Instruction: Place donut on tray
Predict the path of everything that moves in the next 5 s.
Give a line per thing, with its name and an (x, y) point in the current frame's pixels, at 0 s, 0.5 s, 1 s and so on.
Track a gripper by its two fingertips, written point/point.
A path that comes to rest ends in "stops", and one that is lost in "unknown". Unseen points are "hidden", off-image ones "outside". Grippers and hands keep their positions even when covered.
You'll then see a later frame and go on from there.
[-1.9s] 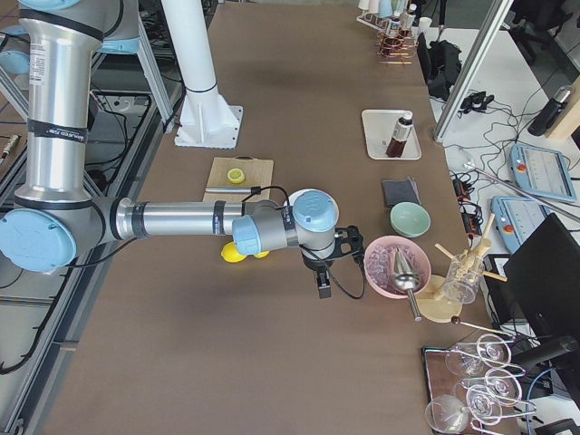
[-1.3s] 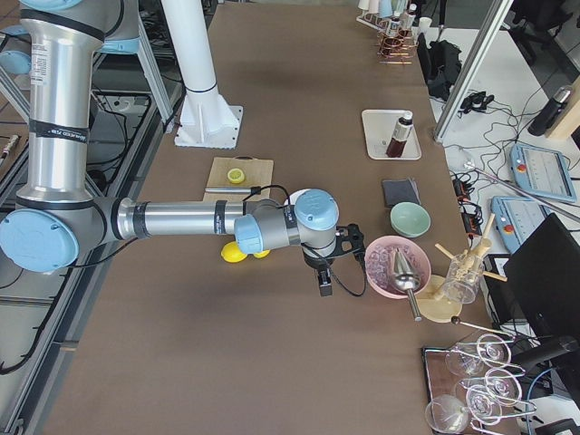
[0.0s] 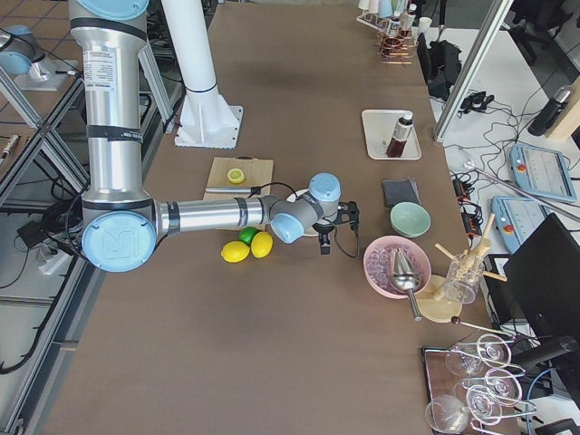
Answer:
white plate: (313, 213) (313, 213) (318, 206) (325, 195) (332, 184) (326, 156) (319, 128) (315, 113) (313, 108) (311, 103) (315, 102)
yellow donut: hidden hidden hidden hidden (341, 188) (334, 160) (327, 131) (322, 116) (320, 111) (317, 106) (321, 104)
left gripper: (325, 255)/(324, 247) (322, 250)/(321, 242) (324, 238)/(323, 231) (329, 224)/(328, 218) (334, 209)/(333, 205) (325, 178)/(324, 175) (314, 147)/(315, 144) (309, 131)/(309, 127) (306, 125)/(307, 121) (304, 118)/(305, 115) (304, 121)/(305, 116)
right gripper: outside outside outside outside (321, 6)/(324, 5) (318, 30)/(322, 28) (316, 54)/(321, 52) (313, 67)/(318, 65) (309, 73)/(315, 70) (306, 78)/(311, 76) (308, 82)/(312, 79)

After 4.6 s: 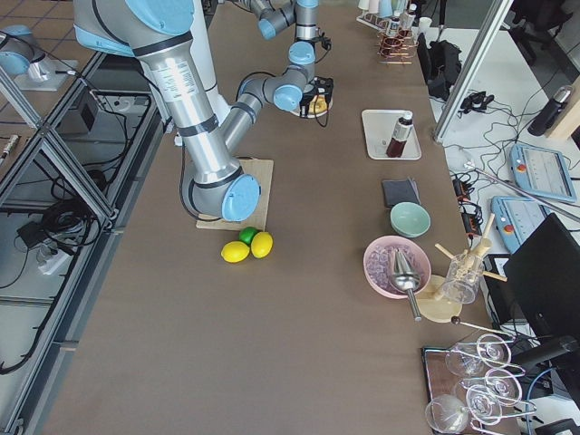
white plate: (311, 102) (316, 102) (320, 101) (330, 102) (349, 106) (368, 110) (382, 115) (385, 122) stops
yellow donut: (317, 105) (321, 104) (325, 103) (334, 104) (354, 108) (374, 112) (389, 118) (392, 124) stops
left gripper: (304, 118)/(304, 114) (304, 121)/(305, 116) (304, 124)/(305, 118) (306, 133)/(307, 127) (312, 155)/(314, 148) (319, 177)/(320, 170) (324, 197)/(324, 190) (324, 211)/(324, 204) (326, 214)/(326, 207) (335, 240)/(334, 233) (345, 267)/(341, 261)
right gripper: (305, 79)/(311, 76) (308, 82)/(313, 80) (311, 86)/(314, 83) (319, 89)/(321, 87) (338, 94)/(340, 91) (356, 98)/(358, 95) (370, 103)/(372, 101) (374, 106)/(377, 105) (369, 98)/(377, 102) (356, 70)/(364, 70) (342, 40)/(351, 36)

